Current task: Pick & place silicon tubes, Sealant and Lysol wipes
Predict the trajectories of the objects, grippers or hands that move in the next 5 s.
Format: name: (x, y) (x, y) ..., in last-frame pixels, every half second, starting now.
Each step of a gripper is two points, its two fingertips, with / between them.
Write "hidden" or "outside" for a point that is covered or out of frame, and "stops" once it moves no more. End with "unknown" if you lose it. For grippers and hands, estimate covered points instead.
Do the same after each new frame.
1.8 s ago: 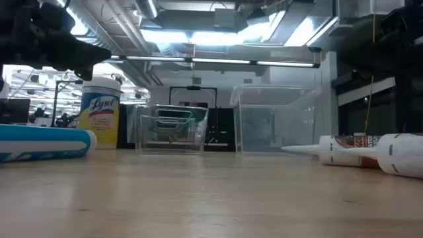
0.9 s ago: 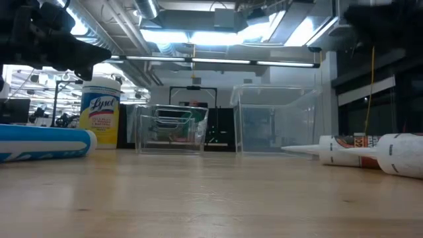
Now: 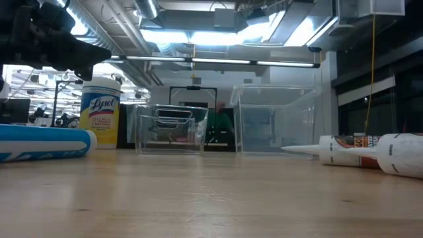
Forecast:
robot's right gripper: outside outside outside outside outside outside outside outside/(400, 7) (416, 53)/(421, 60) outside outside

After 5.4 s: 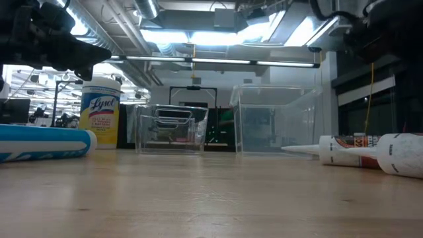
orange and white sealant tube: (401, 155) (401, 155) (399, 151) (398, 145) (370, 52) (330, 46) (288, 44) (287, 65) (286, 95) (284, 108) (283, 111)
robot's right gripper: outside outside (409, 179)/outside (400, 162)/outside (323, 65)/(345, 74) (276, 43)/(294, 49) (265, 32)/(280, 37) (267, 58)/(283, 59) (267, 83)/(283, 84) (269, 94)/(285, 95) (268, 94)/(286, 96)

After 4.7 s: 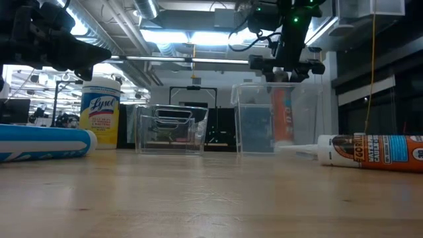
orange and white sealant tube: (283, 111) (284, 111) (278, 119) (270, 126) stops
robot's right gripper: (268, 94)/(285, 96) (268, 94)/(286, 95) (266, 95)/(287, 96) (264, 91)/(285, 93) (264, 61)/(283, 68) (288, 55)/(304, 65) (351, 43)/(354, 60) (375, 85)/(370, 94) (383, 126)/(379, 129) (384, 152)/(381, 151) (395, 168)/(389, 165)

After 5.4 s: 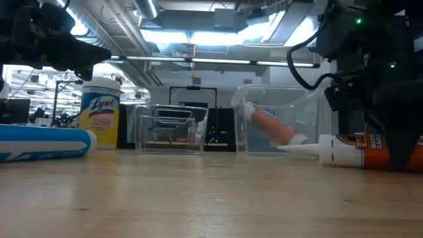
orange and white sealant tube: (368, 151) (331, 115) (293, 78) (262, 61) (253, 61) (250, 74) (251, 97) (253, 115) (249, 128) stops
large translucent plastic bin: (277, 120) (277, 120) (277, 120) (274, 121) (270, 122) (270, 122) (269, 122) (268, 122) stops
robot's right gripper: (396, 167)/(391, 166) (355, 113)/(355, 124) (259, 44)/(272, 55) (246, 64)/(259, 69) (232, 49)/(245, 56) (236, 74)/(249, 77) (231, 92)/(244, 95) (229, 92)/(245, 95) (230, 79)/(246, 84) (263, 45)/(276, 51) (324, 34)/(330, 42)

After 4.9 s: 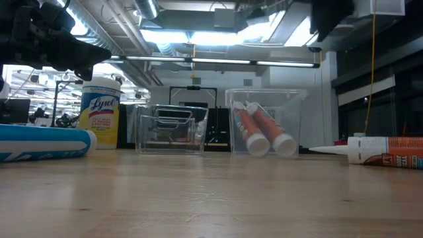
orange and white sealant tube: (383, 152) (383, 152) (383, 152) (383, 152) (383, 152) (383, 152) (383, 152) (383, 152) (370, 127) (354, 97) (326, 66)
robot's right gripper: (313, 36)/(321, 43) (346, 26)/(348, 38) (357, 22)/(359, 42) (380, 80)/(379, 90) (379, 115)/(379, 119) (378, 136)/(375, 138) (377, 148)/(375, 150) (379, 154)/(379, 156) (377, 153)/(378, 155) (327, 106)/(331, 115) (273, 40)/(280, 53)

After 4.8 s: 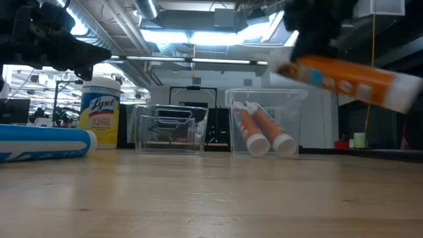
orange and white sealant tube: (345, 78) (298, 48) (277, 39) (274, 44) (273, 66) (274, 81) (273, 89) (273, 91) (275, 94) (279, 102) (283, 111)
robot's right gripper: (289, 60)/(295, 73) (261, 22)/(270, 34) (256, 16)/(265, 26) (263, 27)/(274, 33) (260, 48)/(272, 51) (260, 65)/(272, 67) (260, 75)/(272, 76) (257, 78)/(270, 79) (260, 81)/(273, 82) (258, 81)/(273, 83) (253, 79)/(268, 82)

